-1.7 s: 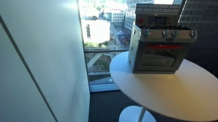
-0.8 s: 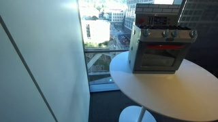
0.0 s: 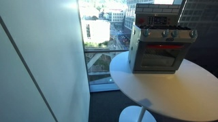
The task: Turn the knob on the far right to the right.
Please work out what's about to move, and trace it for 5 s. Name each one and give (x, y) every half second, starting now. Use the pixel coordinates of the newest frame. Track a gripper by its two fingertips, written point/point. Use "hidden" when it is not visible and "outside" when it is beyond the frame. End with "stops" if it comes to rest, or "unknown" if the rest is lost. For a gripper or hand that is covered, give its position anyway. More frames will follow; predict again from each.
gripper: outside outside outside outside outside outside outside/(217, 17) outside/(210, 24) outside/(210, 24) outside/(209, 25) outside/(203, 26)

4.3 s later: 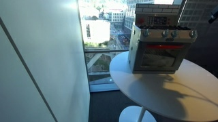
gripper: outside/(210, 24) outside/(206, 26) (215, 27)/(199, 26) (207, 29)/(193, 27) (204, 30)/(191, 28) (201, 31)/(189, 29) (200, 31)/(189, 30) (199, 32)/(190, 30) (198, 32)/(191, 31) (195, 32)/(193, 32) (195, 32)/(194, 32)

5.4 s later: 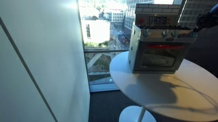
gripper: (195, 32)/(194, 32) (195, 32)/(194, 31) (196, 32)/(194, 31) (196, 32)/(194, 31) (196, 33)/(194, 31) (199, 34)/(190, 27) (199, 36)/(187, 29) (204, 39)/(189, 32) (213, 39)/(197, 34) outside/(206, 32) outside/(215, 27)

